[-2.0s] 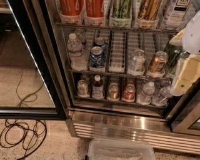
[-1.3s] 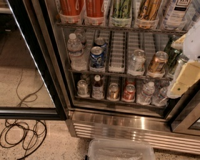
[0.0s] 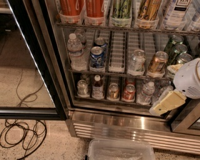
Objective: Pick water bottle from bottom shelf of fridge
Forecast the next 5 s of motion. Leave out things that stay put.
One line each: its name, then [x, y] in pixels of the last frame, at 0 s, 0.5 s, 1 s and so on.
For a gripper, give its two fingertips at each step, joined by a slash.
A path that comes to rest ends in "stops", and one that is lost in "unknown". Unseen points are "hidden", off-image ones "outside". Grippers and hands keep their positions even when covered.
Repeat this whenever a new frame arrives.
robot gripper: [151, 112]/[167, 68] [145, 115]/[166, 76] [136, 119]/[162, 87] [127, 125]/[157, 98] [123, 125]/[157, 102] [123, 124]/[157, 103] [127, 122]/[162, 104] [133, 118]/[170, 104] [134, 117]/[171, 105] [133, 117]/[169, 106] [134, 114]/[169, 105]

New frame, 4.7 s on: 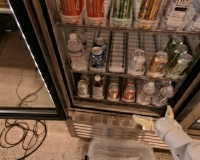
robot gripper: [133, 116]/[168, 106] [135, 113]/[170, 105] [138, 110]/[169, 104] [143, 106]/[168, 103] [147, 103]/[167, 101] [149, 100]/[169, 100] [151, 99]/[171, 99] [152, 98]/[171, 98] [153, 97]/[172, 97] [154, 95]/[173, 96] [154, 94]/[173, 95]

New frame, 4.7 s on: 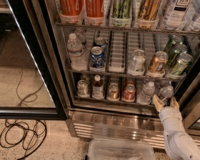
robot gripper: [154, 95]/[173, 96] [154, 94]/[173, 95] [154, 93]/[173, 93] [154, 92]/[173, 92] [155, 91]/[172, 92] [156, 91]/[172, 93] [157, 90]/[172, 92] [157, 88]/[171, 91] [156, 90]/[171, 93] [157, 91]/[173, 93] [158, 92]/[175, 93]

